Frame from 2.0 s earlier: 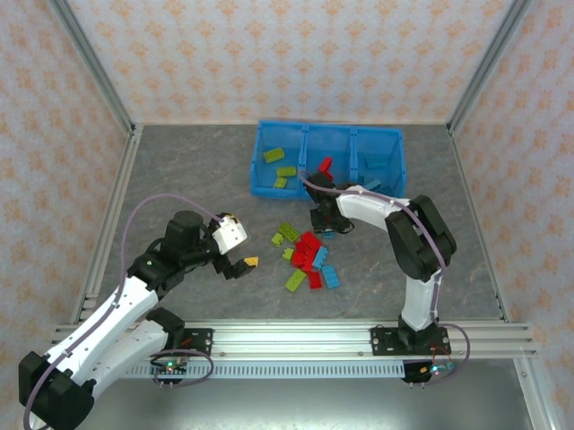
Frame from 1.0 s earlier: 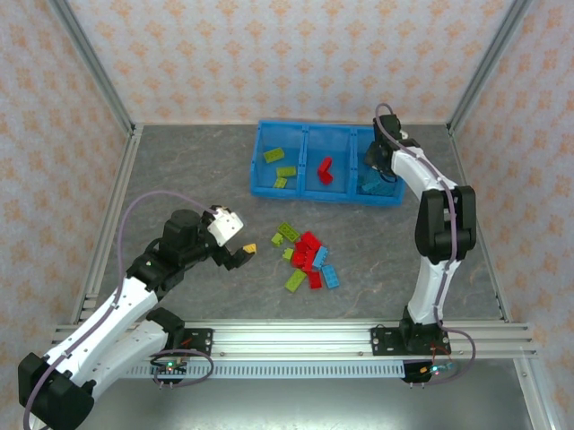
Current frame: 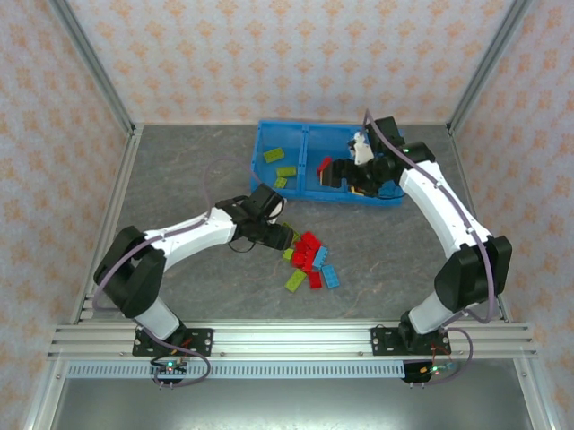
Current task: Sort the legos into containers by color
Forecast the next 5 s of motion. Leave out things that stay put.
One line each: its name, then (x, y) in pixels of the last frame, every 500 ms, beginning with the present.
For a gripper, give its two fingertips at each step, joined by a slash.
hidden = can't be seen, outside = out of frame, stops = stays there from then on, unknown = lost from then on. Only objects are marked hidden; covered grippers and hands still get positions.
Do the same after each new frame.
long green lego brick: (289, 232) (289, 232) (289, 232) (289, 232) (289, 232) (289, 232) (289, 232) hidden hidden hidden (272, 166)
robot's left gripper: (266, 233)/(286, 240) (271, 239)/(281, 243) (274, 233)/(280, 235) (280, 176)/(286, 177) (277, 161)/(288, 164) (232, 174)/(246, 182) (221, 226)/(237, 248) (223, 224)/(240, 247) (224, 222)/(242, 245) (225, 222)/(242, 246) (228, 225)/(245, 249)
robot's right gripper: (324, 183)/(348, 189) (317, 192)/(341, 197) (317, 191)/(341, 197) (321, 178)/(346, 186) (326, 186)/(351, 194) (284, 230)/(308, 223) (281, 239)/(296, 231) (284, 217)/(292, 213) (270, 152)/(278, 150) (269, 157)/(282, 153) (311, 180)/(327, 180)

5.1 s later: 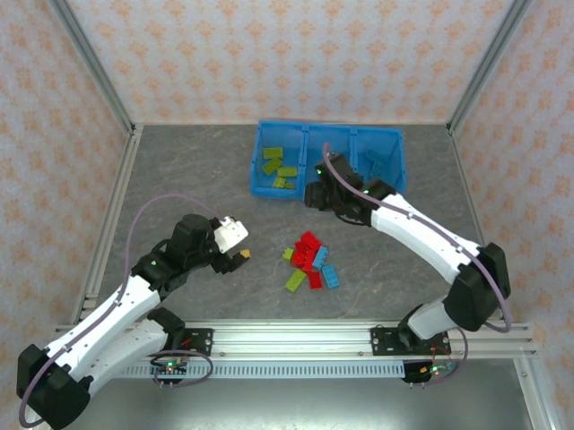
long red lego brick: (311, 241) (311, 241) (313, 242) (318, 245) hidden hidden hidden hidden (313, 163) stops
robot's left gripper: (230, 227)/(246, 250) (231, 226)/(248, 250) (231, 226)/(248, 250) (231, 226)/(248, 249) (231, 226)/(247, 249) (231, 225)/(247, 249) (230, 225)/(247, 249) (246, 218)/(265, 224) (281, 245)/(293, 247) (281, 251)/(293, 253) (276, 245)/(282, 247)
robot's right gripper: (311, 194)/(328, 196) (296, 230)/(324, 232) (302, 238)/(326, 241) (314, 238)/(328, 240) (321, 215)/(328, 216) (322, 145)/(330, 146) (317, 146)/(334, 148) (324, 156)/(352, 159) (321, 174)/(349, 176) (322, 176)/(349, 178) (308, 188)/(333, 189)

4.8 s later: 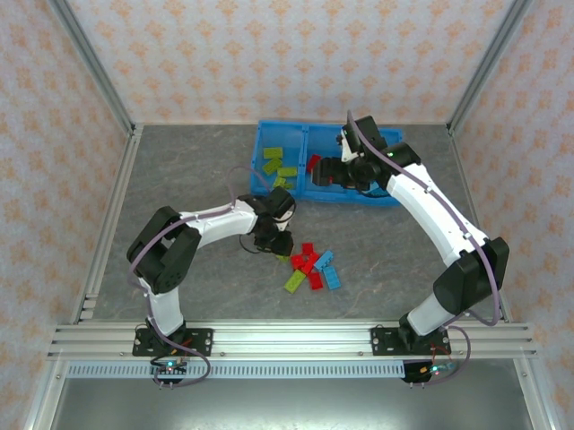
small green lego brick: (283, 256) hidden hidden hidden (282, 170) stops
small red lego brick: (308, 248) (308, 248) (308, 248) (308, 248) (308, 248) (308, 249) (312, 232) (314, 208) (314, 188) (314, 168) (314, 159)
robot's left gripper: (280, 252)/(287, 253) (275, 196)/(282, 198) (276, 145)/(286, 146) (262, 140)/(274, 142) (233, 183)/(248, 200) (232, 221)/(250, 251) (233, 215)/(252, 245) (237, 217)/(254, 248) (237, 218)/(255, 249) (271, 228)/(281, 260) (292, 238)/(302, 263)
robot's right gripper: (318, 178)/(344, 180) (303, 196)/(327, 198) (306, 190)/(330, 193) (316, 199)/(341, 202) (303, 236)/(327, 238) (300, 243)/(316, 245) (307, 239)/(316, 240) (324, 159)/(333, 161) (319, 146)/(335, 150) (342, 169)/(370, 176) (341, 176)/(369, 183)

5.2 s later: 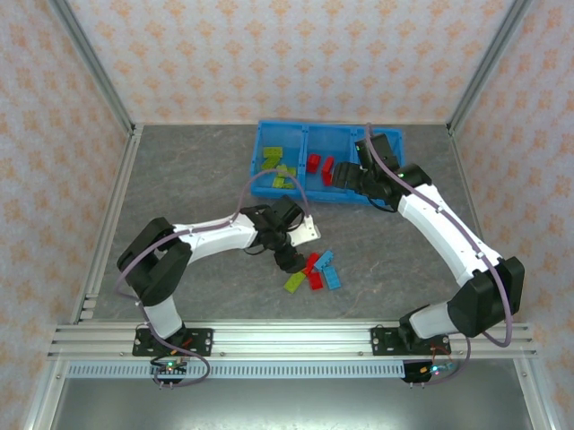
robot's left gripper: (294, 244)/(302, 265) (294, 250)/(299, 260) (303, 199)/(308, 208) (325, 149)/(333, 157) (308, 143)/(322, 155) (245, 188)/(264, 216) (225, 242)/(237, 279) (232, 249)/(240, 286) (235, 248)/(244, 285) (237, 249)/(246, 285) (233, 239)/(248, 273)
robot's right gripper: (341, 177)/(369, 183) (337, 179)/(365, 185) (324, 190)/(348, 194) (337, 193)/(362, 198) (344, 195)/(369, 202) (302, 237)/(328, 232) (295, 265)/(315, 253) (301, 269)/(322, 253) (299, 269)/(320, 253) (297, 264)/(312, 252) (315, 181)/(334, 177)

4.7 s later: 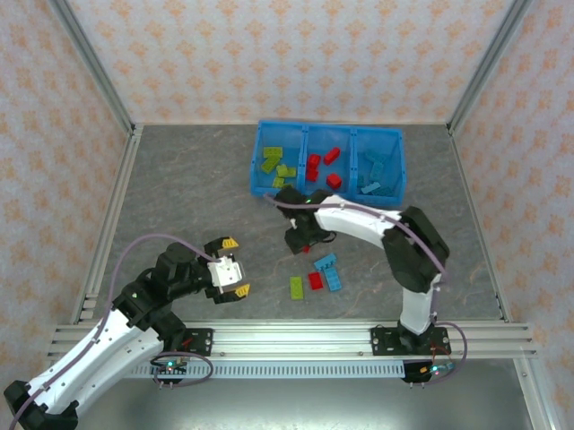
long red lego brick: (307, 245) hidden (314, 184) (315, 185) (316, 186) (317, 187) hidden (317, 187) stops
small red lego brick: (315, 280) (315, 280) (315, 280) hidden hidden hidden hidden hidden (328, 185) stops
robot's left gripper: (238, 247)/(248, 283) (228, 234)/(247, 266) (227, 234)/(246, 265) (233, 241)/(248, 273) (234, 241)/(250, 274) (235, 241)/(249, 274) (235, 241)/(249, 275) (235, 241)/(248, 275) (232, 240)/(247, 274) (233, 243)/(247, 276) (237, 246)/(249, 279)
robot's right gripper: (299, 246)/(315, 236) (318, 162)/(337, 160) (319, 157)/(345, 156) (300, 248)/(320, 248) (309, 281)/(325, 279) (313, 283)/(323, 281) (311, 241)/(320, 240) (316, 174)/(324, 174) (314, 168)/(328, 169) (321, 200)/(343, 200) (310, 263)/(340, 259)

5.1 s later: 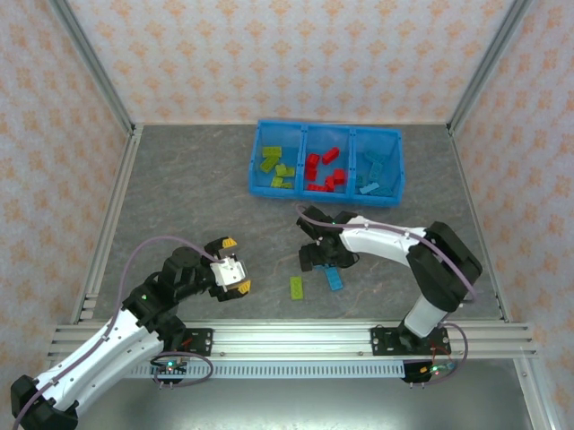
blue lego brick: (325, 261) hidden hidden hidden hidden (367, 175) stops
robot's left gripper: (237, 246)/(249, 279) (236, 246)/(249, 279) (237, 246)/(249, 280) (235, 244)/(247, 277) (235, 244)/(247, 277) (237, 247)/(249, 280) (240, 250)/(251, 284) (240, 251)/(251, 285) (240, 250)/(251, 284) (236, 225)/(258, 254) (245, 221)/(269, 235)
robot's right gripper: (310, 265)/(339, 260) (318, 256)/(338, 254) (360, 175)/(379, 181) (365, 155)/(381, 166) (366, 146)/(384, 160) (353, 194)/(375, 202) (328, 276)/(350, 274) (329, 281)/(339, 279) (354, 219)/(363, 220) (368, 161)/(376, 164) (364, 149)/(376, 156)

